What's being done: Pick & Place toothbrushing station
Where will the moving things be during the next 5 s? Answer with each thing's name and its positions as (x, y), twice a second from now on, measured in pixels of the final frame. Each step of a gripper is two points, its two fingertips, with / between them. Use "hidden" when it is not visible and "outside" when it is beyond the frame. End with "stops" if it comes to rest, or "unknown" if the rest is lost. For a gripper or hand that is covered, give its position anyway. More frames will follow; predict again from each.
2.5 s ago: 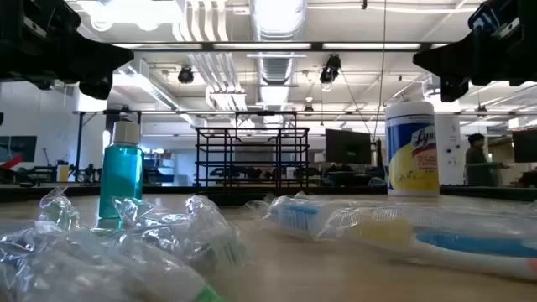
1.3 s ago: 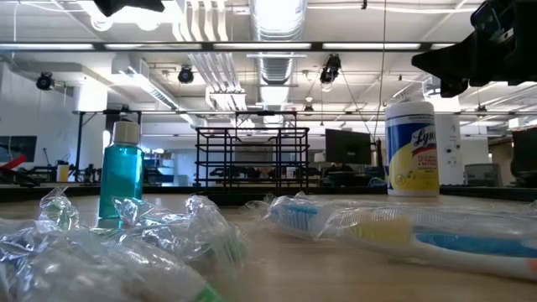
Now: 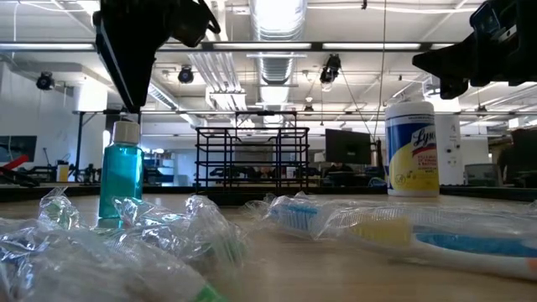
blue mouthwash bottle: (122, 176) (122, 176) (122, 176) (122, 176) (122, 176) (123, 176) (119, 139) (116, 101) (108, 88) (129, 68) (188, 34)
robot's left gripper: (137, 108)/(141, 101) (131, 117)/(132, 108) (127, 137)/(128, 129) (134, 136)/(135, 129) (136, 136)/(136, 129) (138, 142)/(138, 135) (137, 139)/(135, 135) (153, 59)/(148, 51) (99, 77)/(93, 68) (125, 35)/(119, 24) (202, 9)/(199, 3)

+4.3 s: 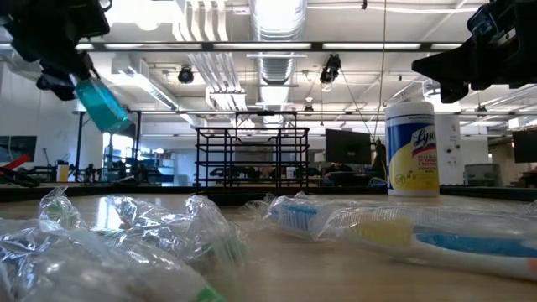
blue mouthwash bottle: (101, 102) (170, 18) (214, 59) (240, 99) (242, 124) (245, 138) (248, 142) (250, 145) (249, 155) (247, 165) (251, 165)
robot's left gripper: (99, 78)/(93, 68) (167, 8)/outside (235, 39)/(231, 35) (238, 83)/(234, 81) (242, 99)/(238, 97) (242, 124)/(238, 123) (246, 129)/(242, 128) (247, 126)/(244, 125) (246, 133)/(242, 133) (245, 142)/(241, 143) (252, 131)/(246, 131)

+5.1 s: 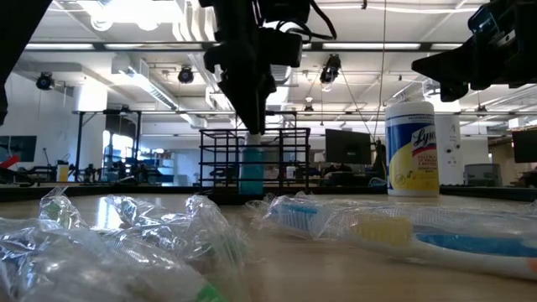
robot's left gripper: (254, 129)/(248, 128) (254, 113)/(248, 112) (205, 80)/(207, 80) (171, 148)/(171, 148) (180, 169)/(180, 169) (199, 181)/(199, 181) (206, 186)/(206, 186) (203, 187)/(203, 187) (202, 188)/(202, 188) (183, 169)/(183, 169) (155, 96)/(154, 96)
robot's right gripper: (411, 67)/(411, 67) (411, 67)/(411, 67) (411, 68)/(411, 68) (394, 83)/(394, 83) (333, 109)/(333, 109) (298, 142)/(298, 142) (304, 154)/(304, 155) (306, 157)/(306, 157) (307, 160)/(307, 160) (303, 145)/(303, 145) (335, 49)/(335, 49)

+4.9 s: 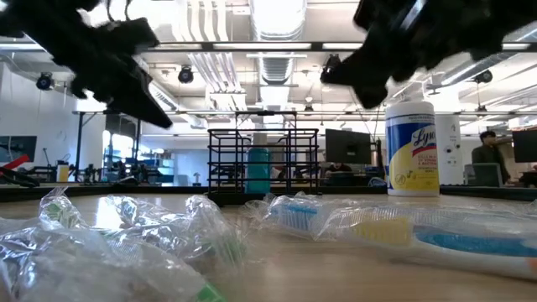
robot's left gripper: (167, 114)/(166, 114) (135, 52)/(135, 52) (133, 47)/(133, 47) (128, 55)/(128, 55) (126, 61)/(125, 60) stops
robot's right gripper: (323, 77)/(323, 77) outside outside outside outside outside outside outside outside outside (451, 1)/(448, 10)

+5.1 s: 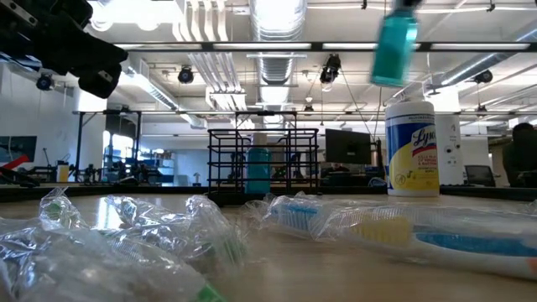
blue mouthwash bottle: (395, 41) (294, 47) (283, 91) (270, 96) (273, 118) (272, 135) (272, 146) (276, 159) (279, 164) stops
robot's left gripper: (125, 63)/(124, 63) (126, 64)/(126, 64) (126, 71)/(125, 71) (126, 74)/(126, 74) (125, 76)/(125, 76) (123, 83)/(123, 83) (123, 83)/(123, 83) (123, 83)/(123, 83) (123, 83)/(123, 82) (122, 85)/(122, 85) (129, 87)/(129, 87)
robot's right gripper: (402, 8)/(401, 15) (300, 26)/(300, 30) (288, 69)/(286, 72) (275, 74)/(274, 76) (276, 92)/(274, 95) (272, 110)/(270, 112) (275, 128)/(273, 129) (274, 128)/(271, 130) (277, 104)/(274, 108) outside outside

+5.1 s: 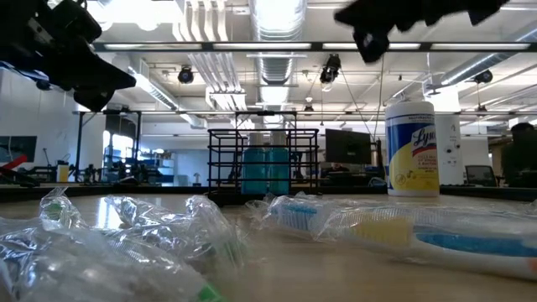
plastic-wrapped toothbrush: (403, 212) (403, 212) (403, 212) (403, 212) (403, 212) (403, 212) (398, 209) (361, 130) (325, 52) (305, 47) (298, 82)
robot's left gripper: (132, 87)/(132, 87) (136, 88)/(136, 88) (133, 95)/(133, 95) (131, 100)/(131, 100) (131, 100)/(131, 100) (132, 99)/(132, 99) (131, 100)/(131, 100) stops
robot's right gripper: (334, 18)/(334, 18) (363, 116)/(363, 116) (357, 137)/(355, 140) (322, 182)/(325, 182) (337, 232)/(338, 223) (336, 231)/(335, 227) (326, 223)/(326, 223) (299, 112)/(299, 112) outside (310, 17)/(310, 17) (293, 52)/(293, 52)

